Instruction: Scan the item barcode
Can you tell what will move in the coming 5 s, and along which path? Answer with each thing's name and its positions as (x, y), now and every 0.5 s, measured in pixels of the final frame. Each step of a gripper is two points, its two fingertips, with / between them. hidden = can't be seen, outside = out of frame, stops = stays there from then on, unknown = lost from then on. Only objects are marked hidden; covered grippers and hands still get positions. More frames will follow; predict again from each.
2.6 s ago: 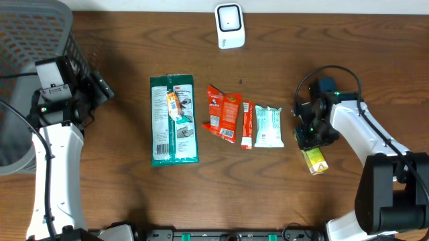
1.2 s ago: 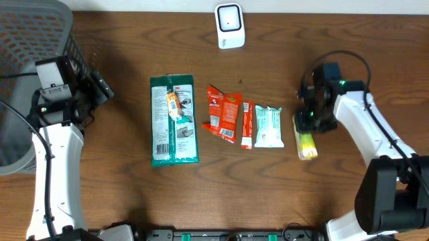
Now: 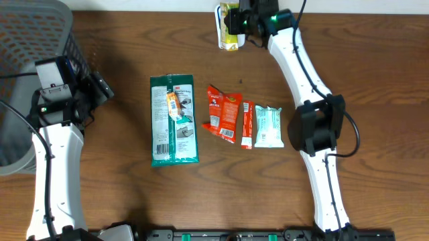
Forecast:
yellow-green juice carton: (229, 26) (235, 21) (237, 25) (242, 34) (303, 49) (369, 86) (389, 112) (392, 119) stops
robot's right gripper: (227, 20)/(232, 20) (233, 15)/(238, 15) (234, 19)/(239, 19) (234, 23)/(237, 23) (300, 28)/(306, 28) (371, 77)/(376, 78) (385, 109)/(405, 115) (376, 106)/(400, 116) (371, 75)/(400, 93) (310, 85)/(326, 93) (269, 119)/(282, 121)

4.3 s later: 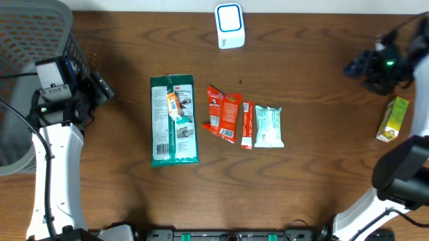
mint green packet: (269, 127) (269, 127) (269, 127) (269, 126) (269, 120) (269, 114) (267, 100) (260, 53) (253, 7) hidden (227, 11)
robot's right gripper: (342, 71)/(358, 83) (277, 112)/(291, 115) (266, 120)/(277, 120) (265, 119)/(277, 120) (266, 122)/(277, 123) (271, 124)/(271, 124) (269, 102)/(269, 102) (265, 78)/(265, 78) (256, 1)/(256, 1) outside (223, 10)/(223, 10)

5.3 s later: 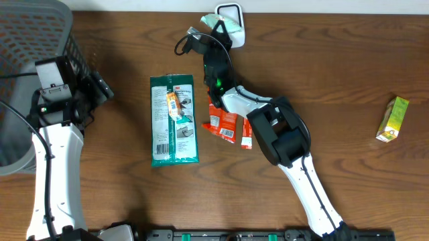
mint green packet: (222, 23) (223, 21) (223, 18) (224, 15) (233, 12) (237, 12) (237, 13) (266, 31) (295, 49) (320, 68) (334, 89)
robot's right gripper: (221, 23)/(221, 23) (218, 19)/(218, 19) (222, 23)/(222, 23) (224, 14)/(224, 14) (238, 9)/(238, 9) (238, 11)/(238, 11) (239, 10)/(239, 10) outside (286, 19)/(286, 19) (326, 74)/(326, 74) (339, 103)/(356, 107)

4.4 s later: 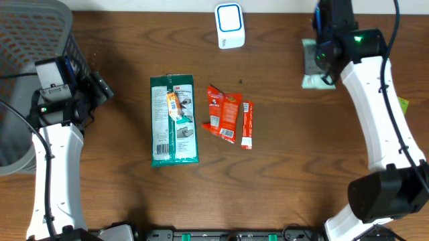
mint green packet: (318, 64) (332, 85) (346, 106) (357, 123) stops
robot's right gripper: (321, 63)/(321, 63) (342, 102)/(347, 103) (336, 102)/(358, 108) (330, 114)/(336, 115) (331, 120)/(337, 122) (261, 103)/(268, 104) (218, 122)/(229, 118) (219, 121)/(232, 118) (234, 116)/(246, 116) (244, 117)/(252, 118) (245, 124)/(251, 125)

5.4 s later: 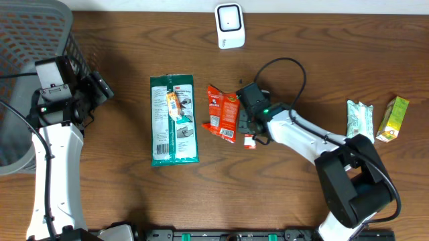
thin red stick sachet: (249, 125) (251, 124) (250, 124) (250, 124) (250, 124) (250, 124) (257, 123) (269, 123) (269, 125) hidden (267, 126)
robot's right gripper: (247, 124)/(254, 125) (249, 126)/(257, 128) (250, 125)/(259, 127) (252, 127)/(263, 129) (250, 125)/(257, 126) (246, 129)/(254, 130) (266, 126)/(266, 126) (287, 125)/(287, 125) (269, 128)/(269, 128) (278, 122)/(279, 121) (277, 132)/(284, 130)

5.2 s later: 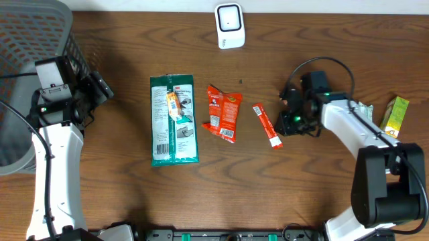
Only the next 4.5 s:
thin red stick sachet: (267, 126) (267, 126) (267, 126) (268, 125) (277, 123) hidden hidden (244, 138) (242, 143) (242, 146)
robot's right gripper: (276, 129)/(283, 129) (273, 130)/(278, 129) (272, 133)/(276, 132) (271, 133)/(275, 132) (281, 129)/(281, 129) (278, 128)/(278, 128) (263, 135)/(263, 135) (250, 145)/(250, 145) (234, 156)/(237, 153) (230, 149)/(239, 144)

